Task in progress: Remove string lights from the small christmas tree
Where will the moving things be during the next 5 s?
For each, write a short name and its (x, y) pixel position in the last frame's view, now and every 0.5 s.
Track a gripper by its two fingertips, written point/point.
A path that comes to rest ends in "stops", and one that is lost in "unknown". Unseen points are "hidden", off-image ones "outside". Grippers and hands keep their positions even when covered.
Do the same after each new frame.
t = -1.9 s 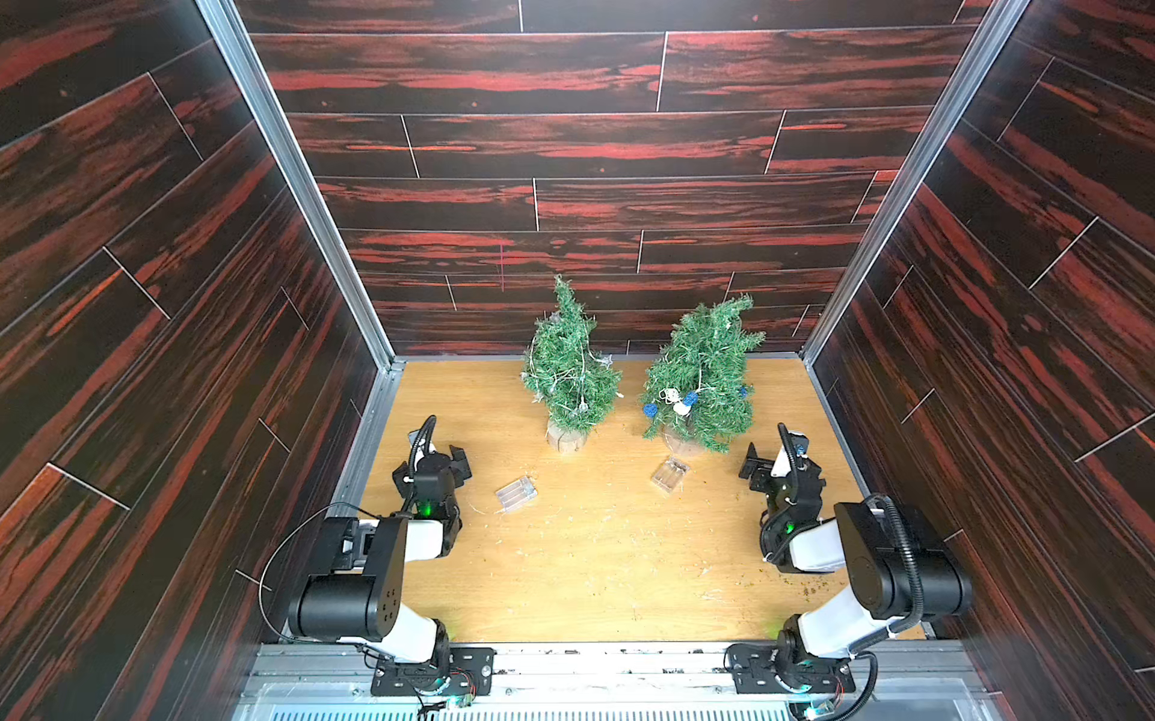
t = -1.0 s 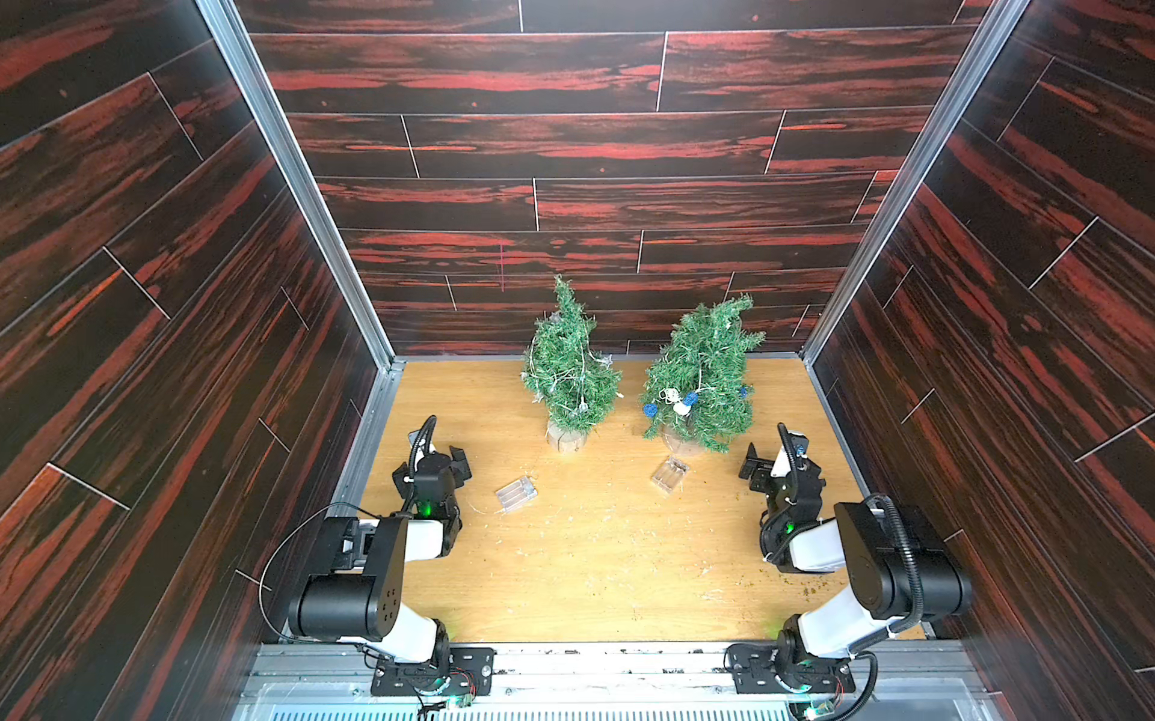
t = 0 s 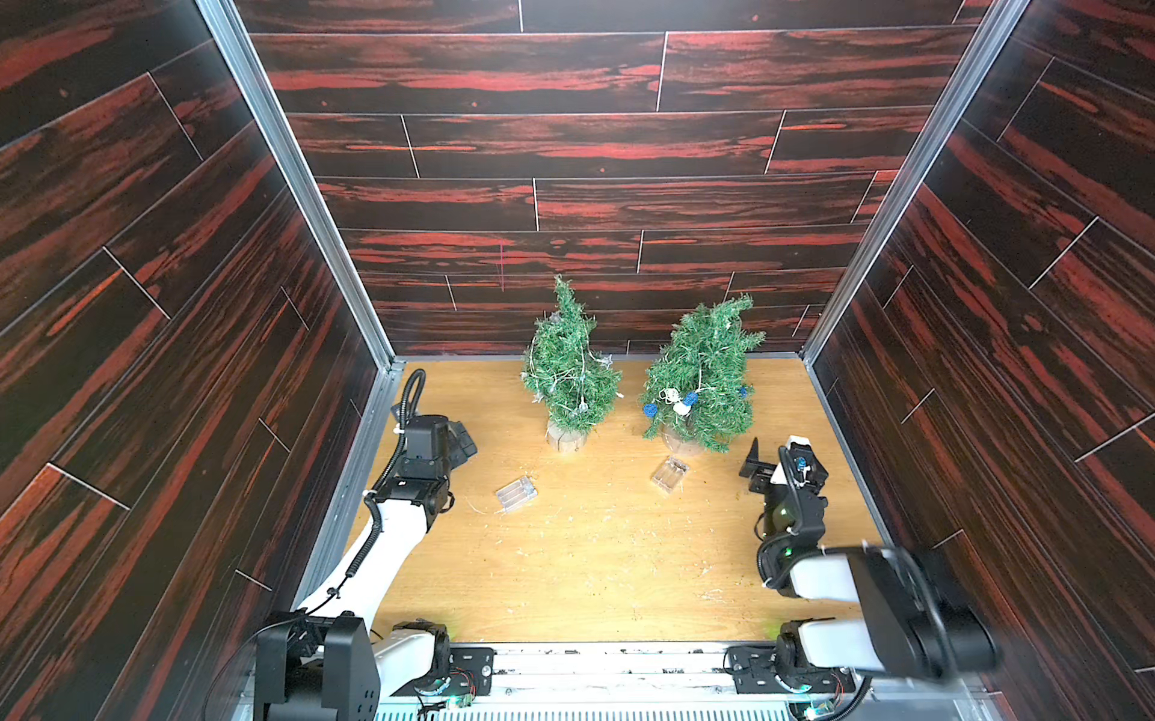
robot's left gripper: (417, 453)/(458, 430) (416, 478)/(452, 449) (419, 474)/(450, 448) (462, 466)/(483, 449) (495, 443)/(513, 430) (516, 432)/(532, 420) (523, 426)/(538, 416) (510, 437)/(525, 427) (466, 460)/(484, 446) (461, 474)/(479, 461) (462, 474)/(480, 461)
robot's right gripper: (756, 440)/(805, 449) (749, 419)/(801, 434) (690, 444)/(729, 448) (601, 470)/(623, 472) (587, 441)/(602, 446) (583, 420)/(596, 426) (571, 422)/(581, 426) (574, 450)/(586, 454) (584, 447)/(599, 448) (573, 398)/(594, 398) (559, 401)/(579, 402)

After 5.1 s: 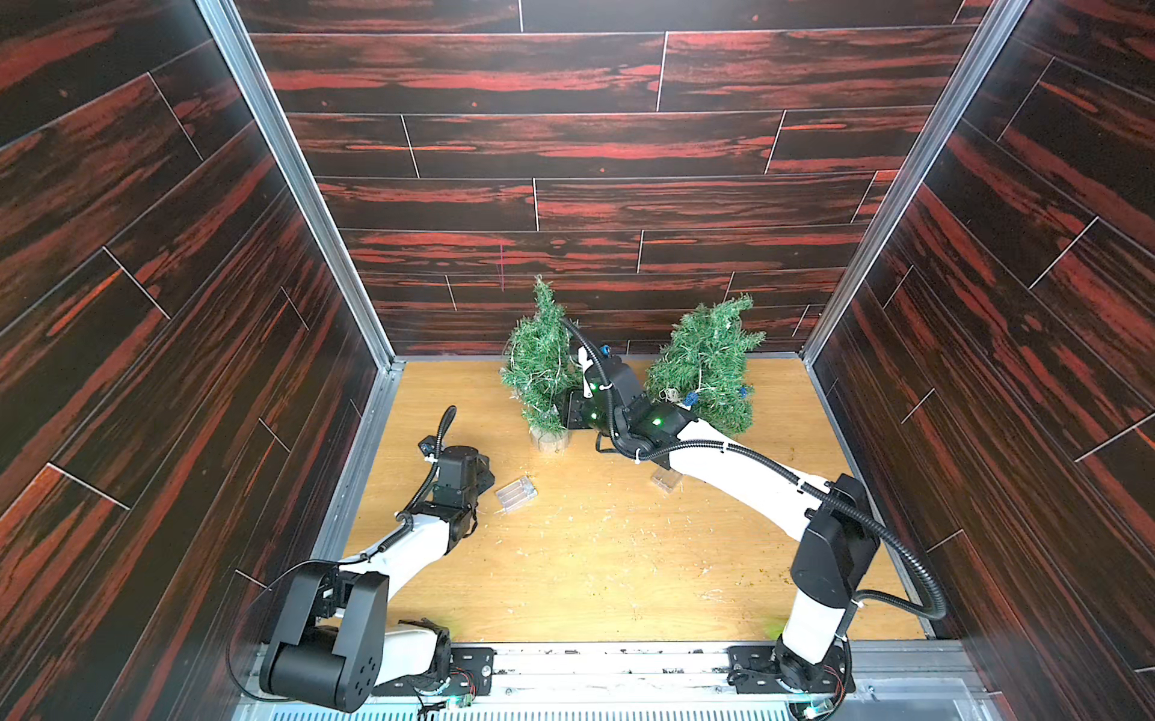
robot's right gripper: (557, 399)/(575, 399) (550, 396)/(564, 397) (552, 399)/(558, 399) (558, 401)/(560, 401) (559, 392)/(561, 392) (565, 382)/(566, 382) (602, 312)/(603, 312) (572, 266)/(573, 266) (552, 242)/(553, 241) (559, 246)/(559, 246) (549, 242)/(550, 242)

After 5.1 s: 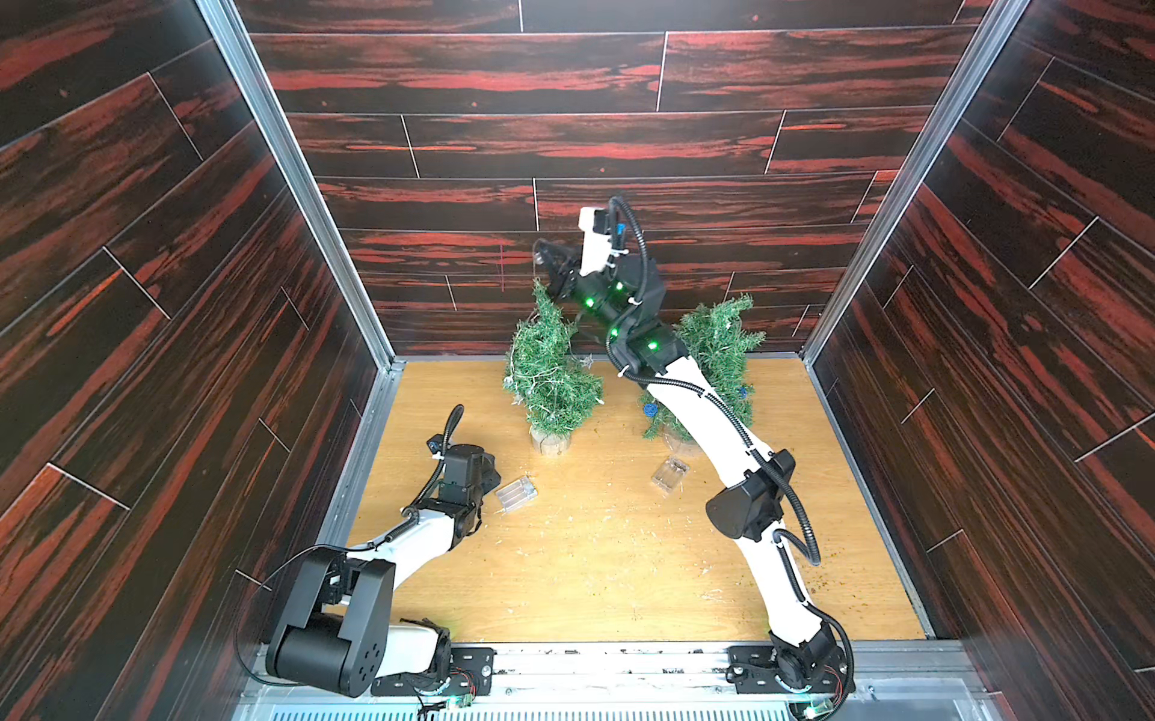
clear star string lights: (549, 371) (544, 373) (537, 373) (536, 375) (546, 389) (556, 403) (561, 410) stops
robot's left gripper: (471, 474)/(489, 461) (471, 474)/(489, 461) (471, 474)/(489, 461) (470, 474)/(488, 461) (467, 472)/(485, 460) (465, 470)/(484, 456) (493, 446)/(507, 442) (522, 411)/(532, 410) (535, 418)/(544, 417) (542, 419)/(543, 419) (543, 408)/(543, 408)
robot's right gripper: (542, 245)/(542, 245) (498, 274)/(498, 274) (486, 291)/(486, 291) (490, 290)/(490, 289) (562, 380)/(562, 380) (644, 430)/(645, 430) (626, 469)/(626, 469) (622, 467)/(622, 467) (620, 462)/(621, 462) (615, 455)/(616, 455) (611, 439)/(611, 438)

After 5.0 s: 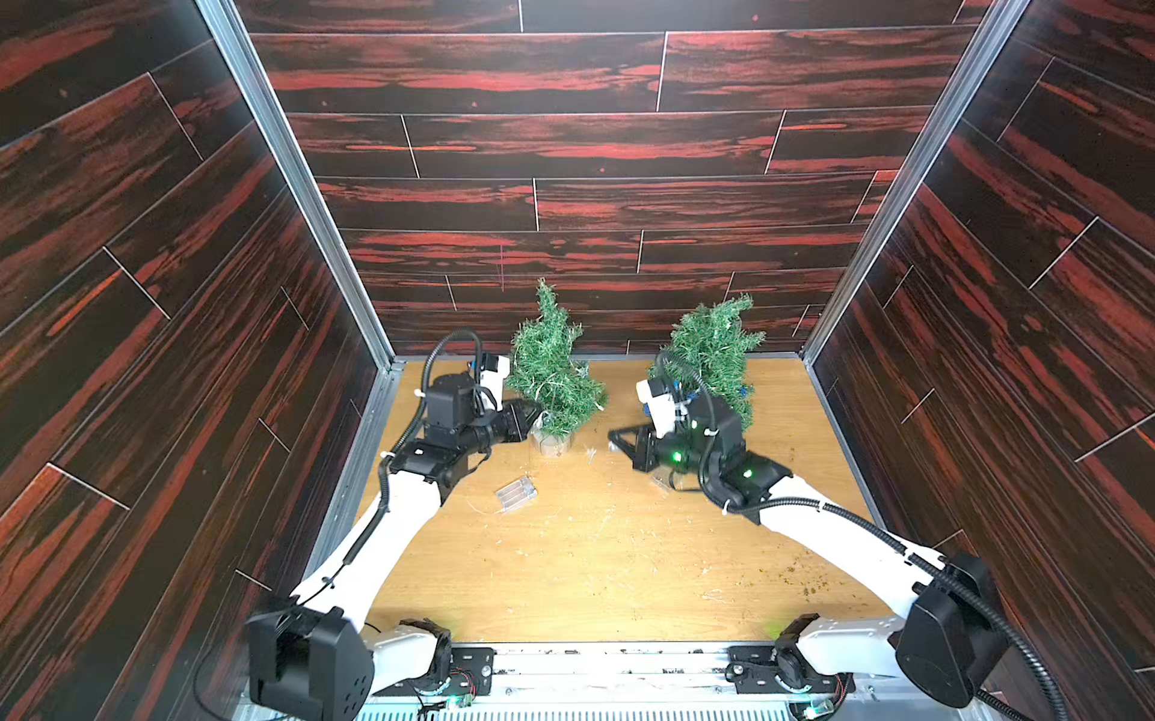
clear star string lights: (565, 409) (570, 406) (572, 407) (570, 407) (570, 406) (577, 398) (587, 386) (587, 337) (576, 308) (563, 296) (553, 295)
robot's left gripper: (543, 407)/(543, 407) (566, 408)/(566, 408) (578, 418)/(578, 418) (579, 419)/(579, 419) (581, 420)/(581, 420) (575, 418)/(577, 418) (518, 426)/(533, 423) (476, 454)/(495, 444) (472, 426)/(489, 416) (495, 445)/(510, 435) (503, 444)/(517, 435)
robot's right gripper: (610, 435)/(611, 434) (589, 408)/(590, 408) (580, 398)/(582, 400) (577, 393)/(578, 396) (574, 388)/(575, 391) (575, 391)/(575, 391) (597, 379)/(597, 379) (612, 298)/(612, 298) (594, 240)/(594, 240) (587, 213)/(587, 213) (557, 227)/(557, 227)

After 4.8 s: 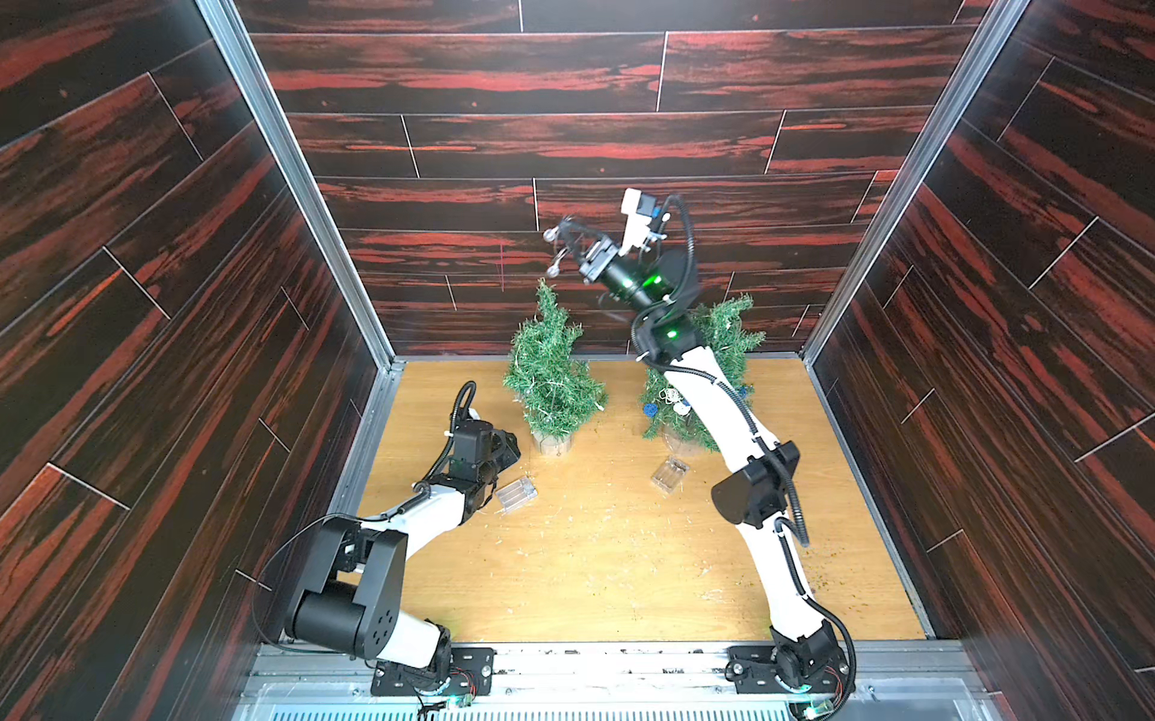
clear star string lights: (554, 294) (552, 297) (550, 299) (549, 300) (549, 301) (549, 301) (547, 301) (538, 303) (538, 309) (538, 316) (558, 362)
robot's left gripper: (501, 446)/(515, 437) (494, 439)/(510, 431) (457, 348)/(481, 340) (489, 296)/(506, 295) (515, 275)/(530, 277) (532, 281)/(547, 283) (531, 289)/(533, 289) (510, 284)/(511, 284) (497, 263)/(497, 263) (504, 305)/(504, 305) (572, 343)/(572, 343)
robot's right gripper: (563, 223)/(563, 223) (557, 227)/(557, 227) (557, 235)/(557, 235) (553, 239)/(553, 239) (553, 239)/(553, 239) (553, 240)/(553, 240) (552, 242)/(552, 242) (555, 246)/(555, 246) (573, 222)/(573, 222) (568, 245)/(568, 245) (629, 308)/(629, 308)

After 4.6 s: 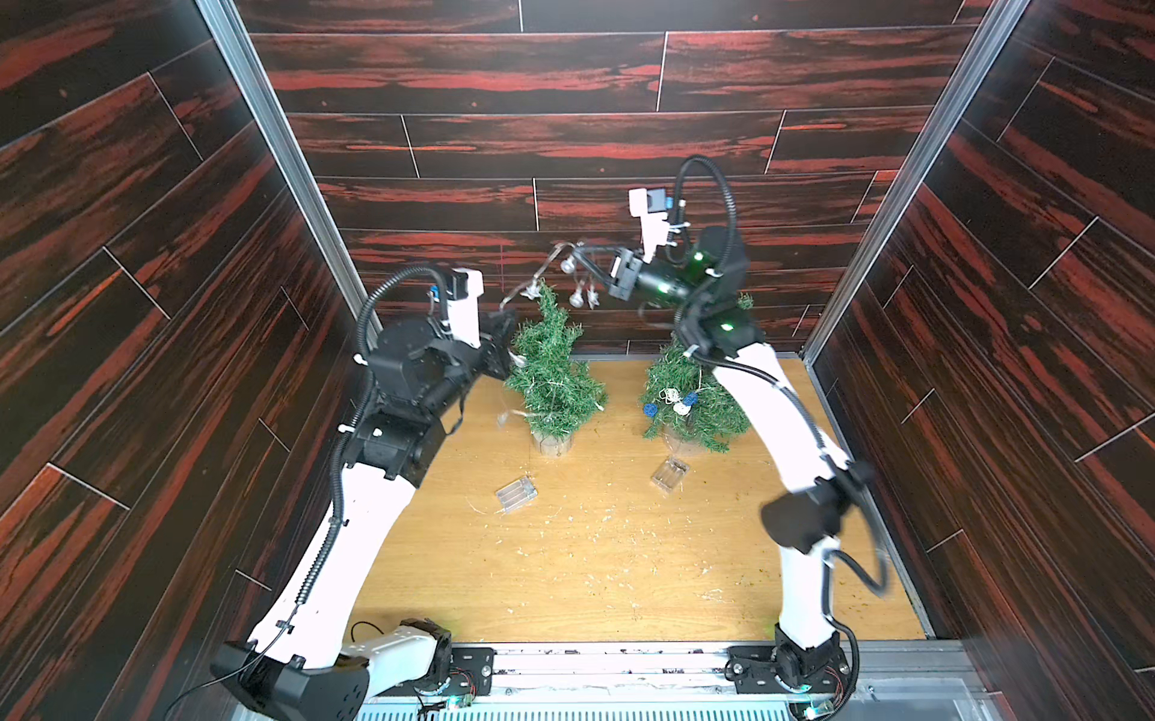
clear star string lights: (538, 317) (563, 373) (588, 429) (568, 438) (550, 440) (544, 437) (545, 439) (550, 433) (556, 425) (574, 407) (639, 351)
robot's left gripper: (514, 311)/(515, 312) (582, 347)/(582, 347) (584, 355)/(584, 355) (582, 342)/(582, 342) (580, 340)/(580, 340) (576, 339)/(576, 339) (572, 341)/(572, 341) (568, 341)/(568, 341) (558, 348)/(558, 348) (530, 356)/(550, 353) (496, 388)/(514, 384)
robot's right gripper: (576, 251)/(576, 251) (641, 335)/(641, 335) (623, 422)/(624, 422) (581, 424)/(585, 419) (555, 419)/(561, 411) (553, 411)/(557, 407) (548, 418)/(555, 412) (542, 393)/(548, 390) (551, 394)/(551, 394) (582, 400)/(582, 400) (660, 310)/(660, 310)

